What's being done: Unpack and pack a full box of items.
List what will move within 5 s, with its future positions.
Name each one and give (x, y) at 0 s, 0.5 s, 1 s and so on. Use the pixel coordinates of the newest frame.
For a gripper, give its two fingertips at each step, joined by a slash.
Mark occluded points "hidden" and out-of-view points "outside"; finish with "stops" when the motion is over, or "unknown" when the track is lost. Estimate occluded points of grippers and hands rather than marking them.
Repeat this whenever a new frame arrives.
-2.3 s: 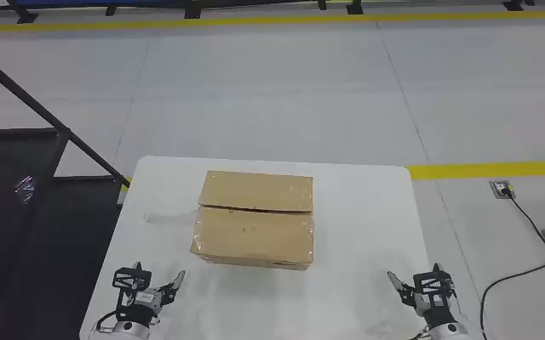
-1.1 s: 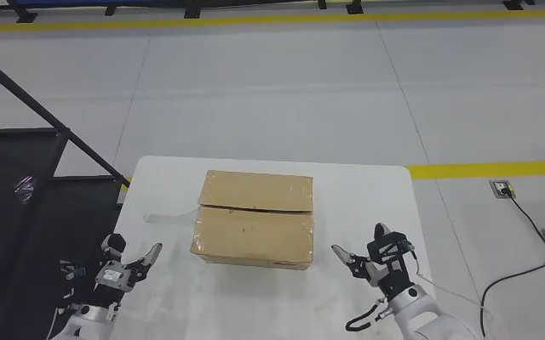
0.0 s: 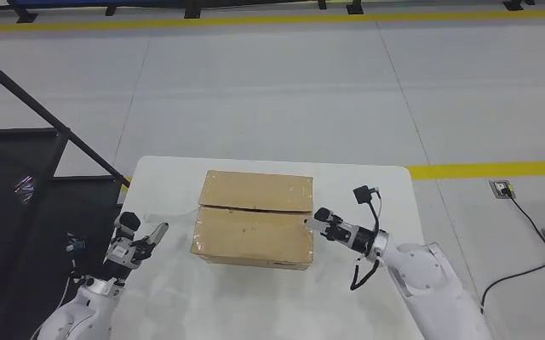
robot's left gripper: (127, 214)/(167, 226) (131, 211)/(171, 224) (159, 235)/(194, 268) (165, 243)/(199, 278) (168, 243)/(202, 279) (168, 244)/(203, 279) (171, 246)/(205, 282) (171, 248)/(205, 281) (140, 237)/(178, 267) (125, 232)/(170, 242) (160, 224)/(202, 240)
robot's right gripper: (306, 221)/(317, 215) (323, 254)/(309, 230) (299, 326)/(301, 283) (306, 240)/(290, 234) (287, 210)/(283, 232) (290, 171)/(285, 197) (281, 133)/(297, 155) (277, 139)/(296, 163) (240, 176)/(256, 195) (227, 191)/(252, 210) (219, 185)/(234, 210)

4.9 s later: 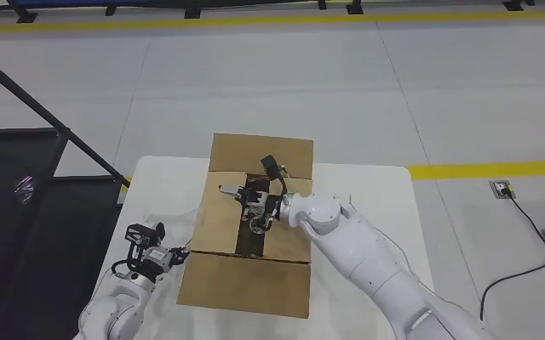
robot's left gripper: (157, 224)/(200, 239) (144, 228)/(188, 242) (112, 245)/(158, 265) (115, 230)/(162, 237) (119, 235)/(166, 238) (101, 223)/(153, 230) (160, 205)/(206, 237) (226, 203)/(263, 228) (248, 219)/(281, 233) (275, 218)/(290, 208) (282, 212)/(296, 204)
robot's right gripper: (221, 185)/(238, 209) (197, 185)/(213, 206) (154, 210)/(189, 211) (144, 211)/(178, 209) (182, 231)/(195, 212) (225, 233)/(233, 217) (300, 265)/(287, 225) (348, 285)/(336, 239) (348, 278)/(335, 235) (378, 285)/(360, 244) (375, 284)/(357, 243)

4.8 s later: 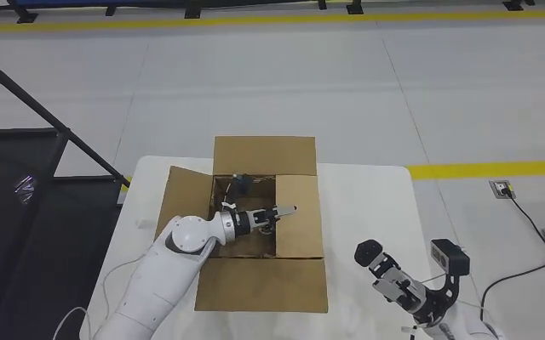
small spray can: hidden hidden (289, 232) (289, 232) (289, 232) (289, 232) hidden hidden hidden hidden (305, 222)
robot's left gripper: (279, 217)/(295, 207) (289, 204)/(304, 199) (326, 202)/(353, 202) (338, 210)/(368, 207) (342, 198)/(370, 197) (255, 180)/(272, 184) (188, 199)/(191, 205) (177, 198)/(174, 193) (172, 199)/(168, 192) stops
robot's right gripper: (379, 286)/(360, 244) (378, 284)/(359, 242) (402, 296)/(379, 252) (404, 288)/(386, 246) (376, 285)/(373, 233) (281, 280)/(312, 227) (248, 259)/(280, 218) (249, 244)/(290, 217) (263, 244)/(305, 222) (275, 236)/(298, 226) (279, 228)/(292, 223)

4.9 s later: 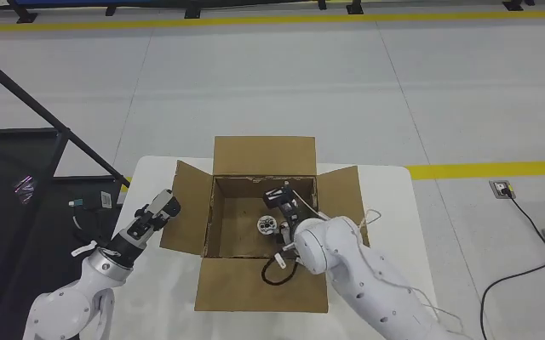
small spray can: (289, 230) (372, 190) (394, 225) (391, 229) (391, 229) hidden (391, 229) stops
white plastic bottle: (291, 209) (291, 209) (291, 209) (291, 209) (291, 209) (291, 209) hidden hidden (308, 213) (353, 240) (391, 263)
robot's right gripper: (277, 231)/(289, 226) (368, 190)/(385, 192) (389, 219)/(403, 224) (382, 223)/(403, 230) (383, 206)/(428, 225) (284, 199)/(335, 178) (264, 220)/(305, 196) (275, 213)/(297, 203) (279, 202)/(288, 198) (366, 227)/(379, 227) (392, 266)/(403, 268)

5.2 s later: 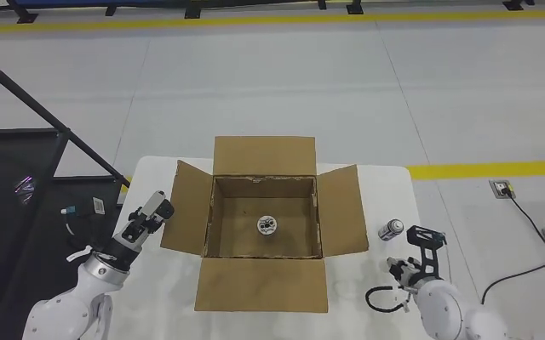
white plastic bottle: (397, 267) (394, 254) (394, 251) stops
round metal part: (267, 225) (267, 225) (267, 225) (267, 225) (267, 225) hidden hidden hidden (295, 232) (335, 251) (376, 270)
robot's left gripper: (165, 202)/(160, 194) (165, 202)/(160, 193) (165, 202)/(160, 194) (165, 202)/(160, 193) (151, 204)/(142, 194) stops
robot's right gripper: (391, 260)/(402, 263) (387, 248)/(405, 253) (380, 233)/(434, 250) (374, 211)/(432, 224) (247, 224)/(295, 195) (245, 235)/(284, 212) (255, 230)/(273, 221) (237, 216)/(255, 208) (327, 225)/(353, 222) (392, 276)/(412, 283) (383, 274)/(402, 282)

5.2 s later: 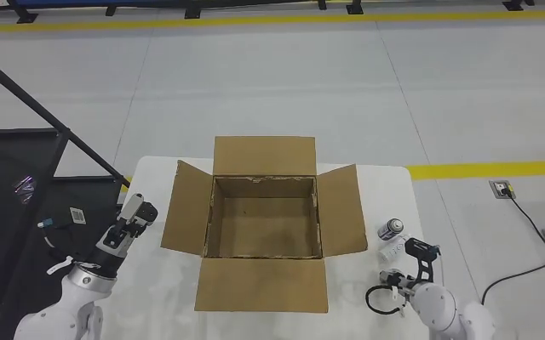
brown cardboard box: (264, 221) (264, 221) (264, 221) (264, 221) (263, 221) (257, 220) (251, 219) (246, 218) stops
robot's right gripper: (384, 275)/(402, 283) (376, 270)/(412, 285) (379, 227)/(428, 240) (320, 199)/(365, 199) (313, 207)/(357, 204) (302, 208)/(345, 204) (330, 213)/(379, 212) (345, 227)/(398, 226) (365, 234)/(422, 233) (379, 273)/(429, 274) (375, 280)/(417, 279)

